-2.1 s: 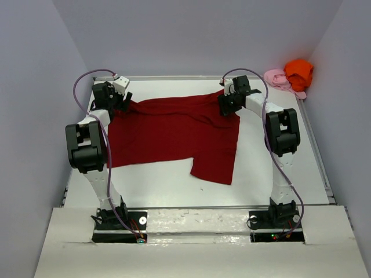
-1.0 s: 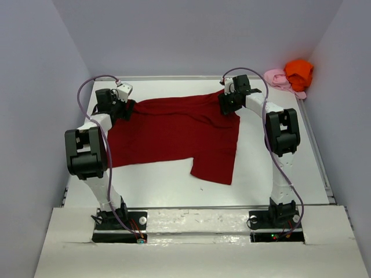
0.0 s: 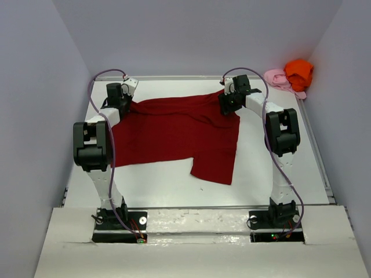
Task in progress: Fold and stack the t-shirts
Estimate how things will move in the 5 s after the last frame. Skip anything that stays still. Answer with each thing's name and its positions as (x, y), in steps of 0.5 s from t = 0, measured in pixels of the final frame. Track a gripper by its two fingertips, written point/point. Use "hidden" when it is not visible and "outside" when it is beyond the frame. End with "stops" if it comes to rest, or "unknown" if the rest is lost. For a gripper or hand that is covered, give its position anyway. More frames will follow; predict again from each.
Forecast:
robot's left gripper: (124, 103)/(125, 103) (120, 94)/(120, 94) (115, 80)/(120, 83) (109, 79)/(125, 86) (118, 94)/(132, 101) (120, 80)/(134, 86) (123, 83)/(135, 89) (123, 90)/(135, 95) (125, 87)/(132, 91) (131, 91)/(138, 95) (127, 92)/(135, 96)

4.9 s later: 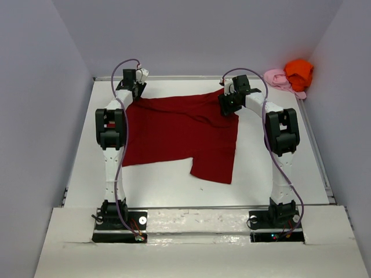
robot's left gripper: (128, 91)/(136, 96) (125, 91)/(133, 95) (123, 89)/(131, 93) (124, 91)/(131, 94) (128, 93)/(128, 93) (125, 95)/(125, 95) (115, 90)/(115, 90) (114, 97)/(114, 97) (108, 105)/(108, 105) (106, 111)/(106, 111) (89, 102)/(104, 111)

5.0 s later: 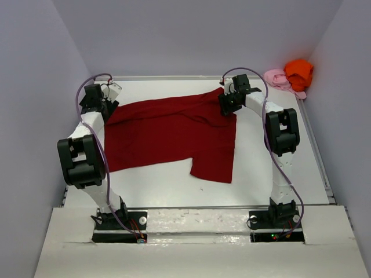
dark red t-shirt: (174, 134) (174, 134) (174, 134) (183, 131) (198, 127) (201, 126) stops
robot's left gripper: (88, 102)/(103, 112) (111, 91)/(126, 94) (140, 98)/(154, 102) (136, 92)/(151, 97) (135, 95)/(149, 100) (130, 101)/(145, 108) (128, 103)/(143, 110) (128, 108)/(143, 115) stops
robot's right gripper: (221, 114)/(228, 111) (218, 106)/(224, 104) (209, 104)/(215, 102) (215, 104)/(221, 102) (239, 98)/(247, 98) (242, 114)/(250, 111) (253, 153)/(258, 144) (255, 169)/(258, 159) (252, 174)/(254, 163) (243, 177)/(244, 166) (250, 180)/(251, 169)

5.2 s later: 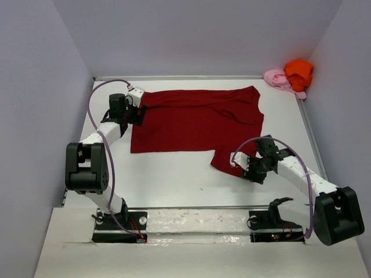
dark red t-shirt: (201, 126) (201, 126) (201, 125) (201, 124) (201, 123) (201, 123) (201, 123) (200, 121) (200, 117) (199, 112) (199, 110)
robot's left gripper: (128, 110)/(142, 117) (128, 111)/(142, 117) (128, 111)/(143, 117) (122, 127)/(135, 138) (125, 140)/(133, 155) (132, 141)/(139, 155) (136, 146)/(136, 146) (138, 139)/(138, 139) (143, 129)/(143, 129) (136, 116)/(136, 116) (137, 110)/(137, 110)
robot's right gripper: (250, 181)/(250, 170) (247, 180)/(247, 172) (245, 174)/(245, 174) (244, 163)/(244, 163) (241, 156)/(241, 156) (240, 152)/(240, 152) (240, 152)/(240, 152) (240, 140)/(240, 140) (248, 124)/(248, 124) (251, 106)/(251, 106) (254, 97)/(254, 97)

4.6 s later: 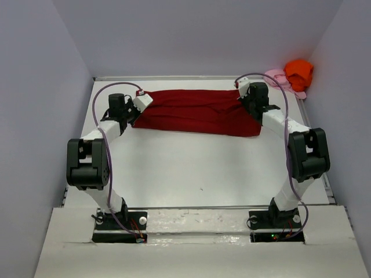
dark red t-shirt: (199, 111) (199, 109) (198, 109) (198, 108) (198, 108) (198, 108) (191, 116) (188, 120) stops
robot's left gripper: (137, 112)/(137, 112) (138, 110)/(138, 110) (132, 106)/(143, 116) (126, 92)/(141, 102) (136, 93)/(151, 100) (148, 105)/(161, 112) (139, 120)/(153, 129) (136, 138)/(149, 147) (152, 130)/(165, 140) (137, 93)/(156, 102) (137, 95)/(156, 103)
robot's right gripper: (251, 103)/(251, 103) (256, 93)/(256, 93) (252, 93)/(252, 93) (250, 98)/(260, 92) (247, 106)/(257, 100) (240, 113)/(249, 108) (236, 106)/(245, 103) (233, 105)/(242, 101) (229, 107)/(238, 104) (227, 104)/(235, 101) (231, 93)/(239, 89)

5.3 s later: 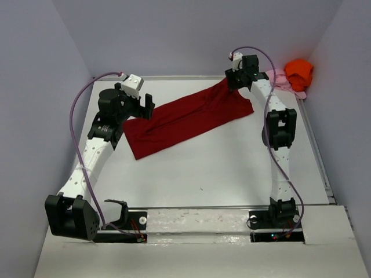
dark red t-shirt: (188, 118) (188, 118) (188, 118) (188, 118) (192, 125) (199, 133) (211, 133) stops
robot's left gripper: (135, 96)/(154, 104) (119, 95)/(140, 99) (113, 94)/(134, 98) (114, 94)/(135, 98) (113, 94)/(134, 98) (113, 95)/(134, 99) (117, 98)/(137, 102) (119, 98)/(138, 102) stops
robot's right gripper: (227, 87)/(236, 83) (177, 106)/(183, 99) (154, 129)/(158, 121) (143, 139)/(144, 131) (146, 152)/(147, 146) (180, 172)/(182, 166) (210, 173)/(213, 168) (195, 124)/(199, 117) (221, 98)/(229, 94) (220, 102)/(227, 98) (214, 100)/(221, 97)

